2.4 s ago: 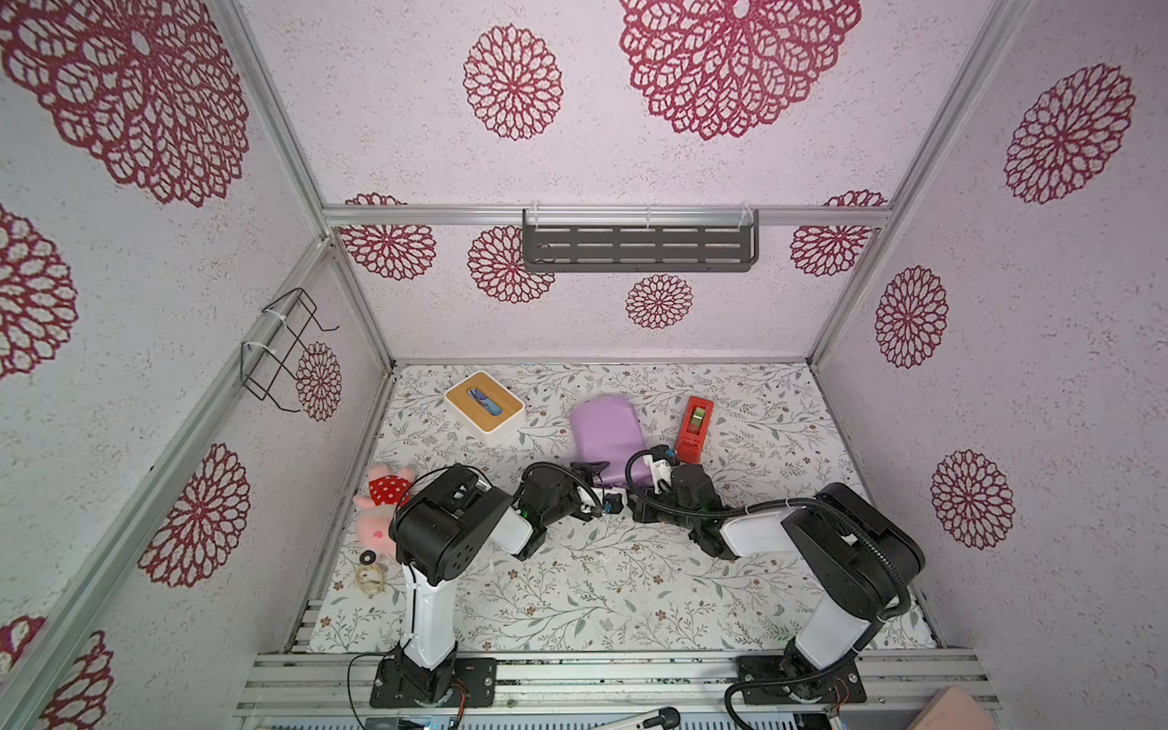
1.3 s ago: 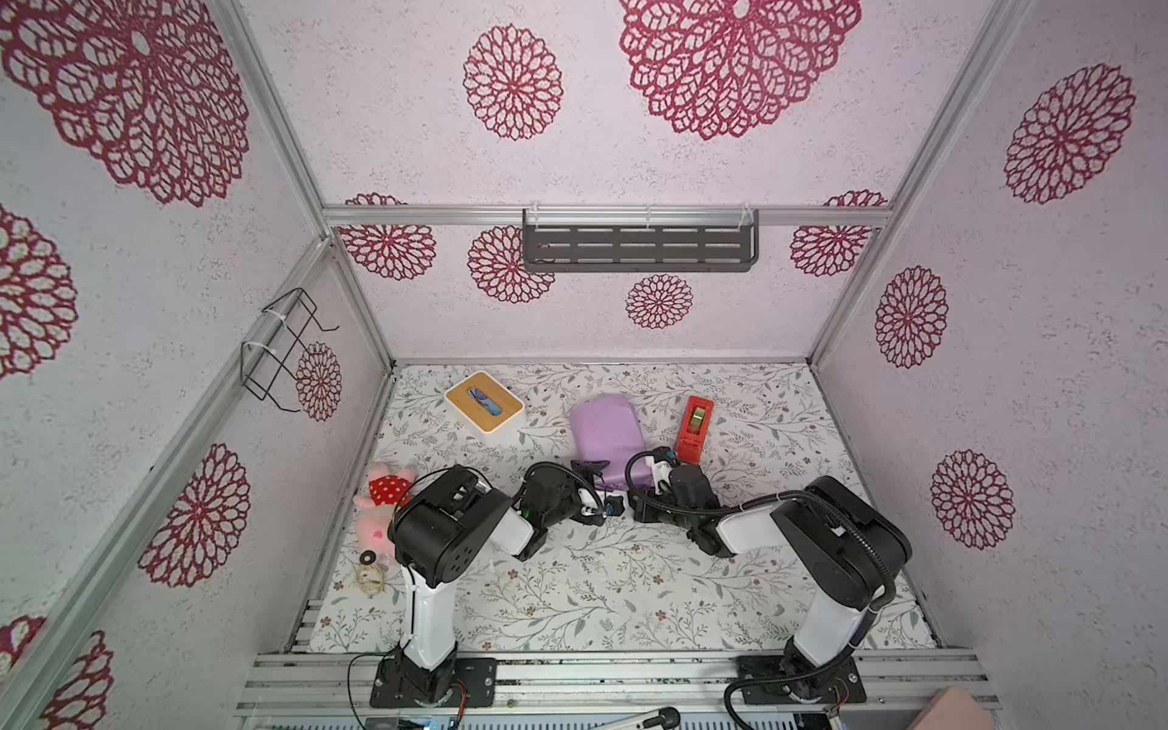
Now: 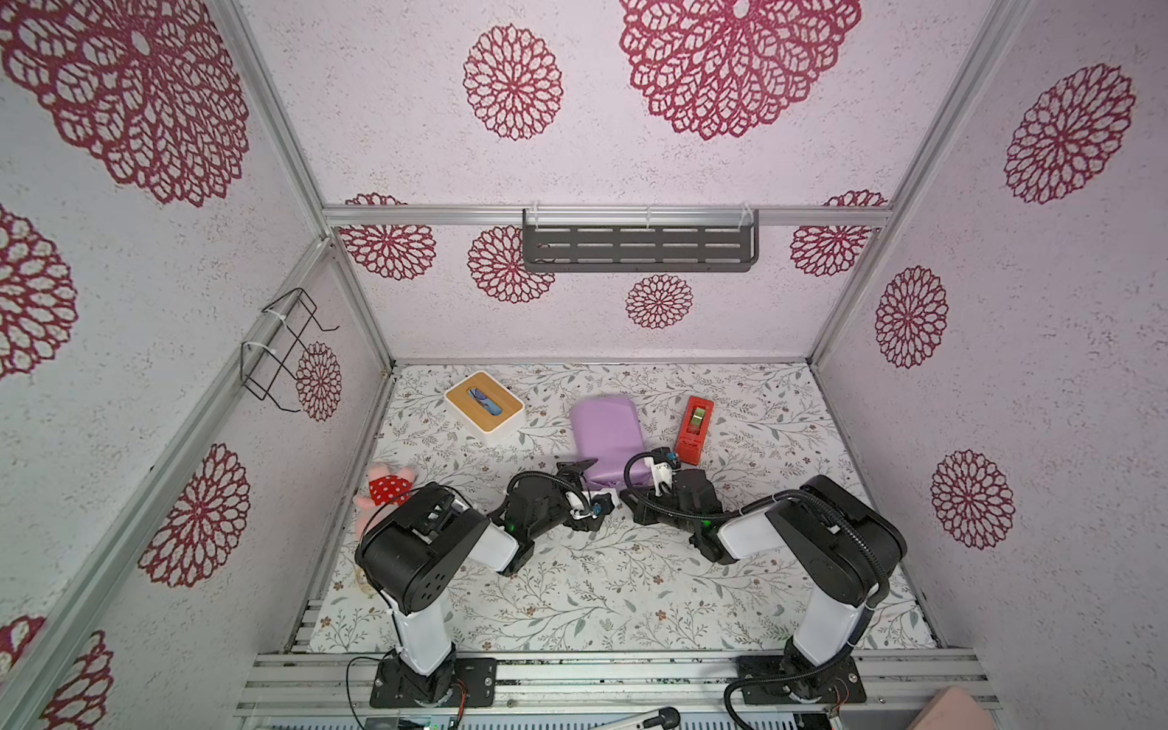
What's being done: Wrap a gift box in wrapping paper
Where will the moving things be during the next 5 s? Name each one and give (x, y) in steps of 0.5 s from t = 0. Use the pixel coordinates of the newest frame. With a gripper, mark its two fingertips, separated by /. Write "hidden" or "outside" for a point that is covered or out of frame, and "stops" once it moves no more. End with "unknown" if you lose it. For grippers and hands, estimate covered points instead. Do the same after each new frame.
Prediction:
gift box in purple wrapping paper: (610, 442) (610, 442) (610, 442) (610, 442) (610, 445) (606, 461) (604, 476) (606, 473) (607, 462) stops
robot's left gripper: (596, 461)/(609, 503) (581, 462)/(601, 502) (571, 452)/(598, 489) (554, 416)/(594, 415) (573, 454)/(600, 439) (579, 494)/(604, 479) (560, 493)/(589, 472) (575, 477)/(603, 456) (576, 463)/(605, 444) (576, 451)/(605, 434) (573, 461)/(604, 445)
robot's right gripper: (621, 494)/(623, 494) (617, 486)/(618, 486) (620, 481)/(622, 481) (630, 429)/(653, 432) (622, 439)/(643, 446) (620, 474)/(639, 482) (626, 469)/(651, 480) (612, 463)/(635, 473) (614, 448)/(635, 457) stops

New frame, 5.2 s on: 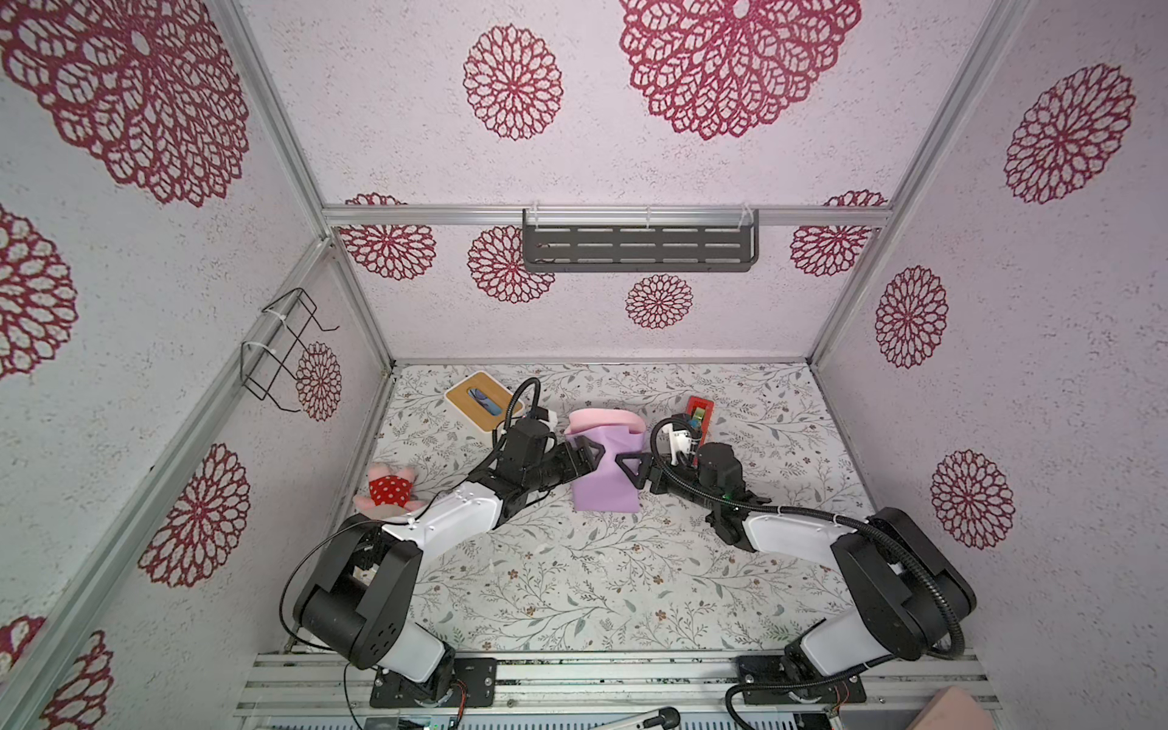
robot's left gripper: (574, 464)/(604, 450) (575, 477)/(602, 468) (574, 474)/(601, 466) (568, 470)/(599, 462) (569, 458)/(598, 452) (563, 455)/(594, 450) (567, 447)/(584, 445) (566, 444)/(584, 443) (578, 441)/(583, 441) (583, 441)/(584, 441) (582, 428)/(590, 428)
robot's right gripper: (616, 458)/(636, 458) (623, 480)/(643, 477) (622, 460)/(649, 459) (626, 464)/(652, 465) (624, 457)/(653, 456) (630, 453)/(652, 453) (631, 450)/(658, 449) (639, 447)/(656, 445) (635, 445)/(655, 443) stops

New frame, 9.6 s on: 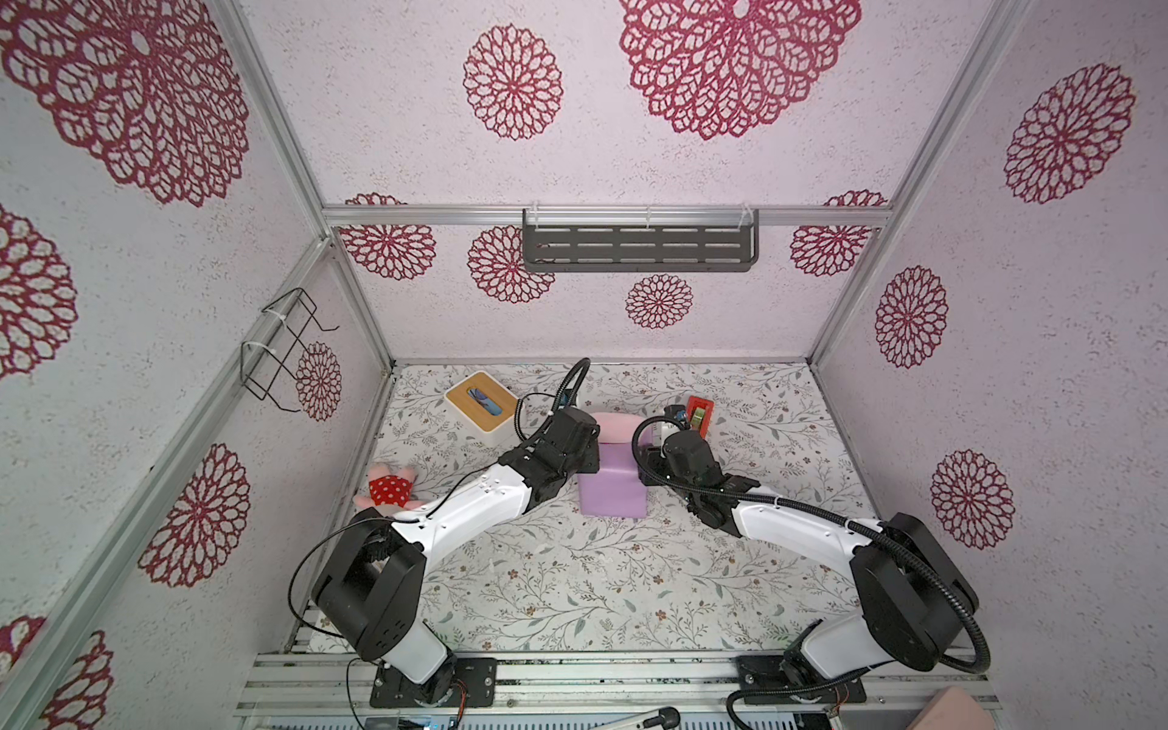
robot's right gripper: (636, 450)/(657, 450) (636, 451)/(657, 450) (633, 451)/(659, 450) (659, 427)/(689, 427) (653, 443)/(675, 445) (639, 447)/(660, 448) (628, 446)/(652, 448) stops

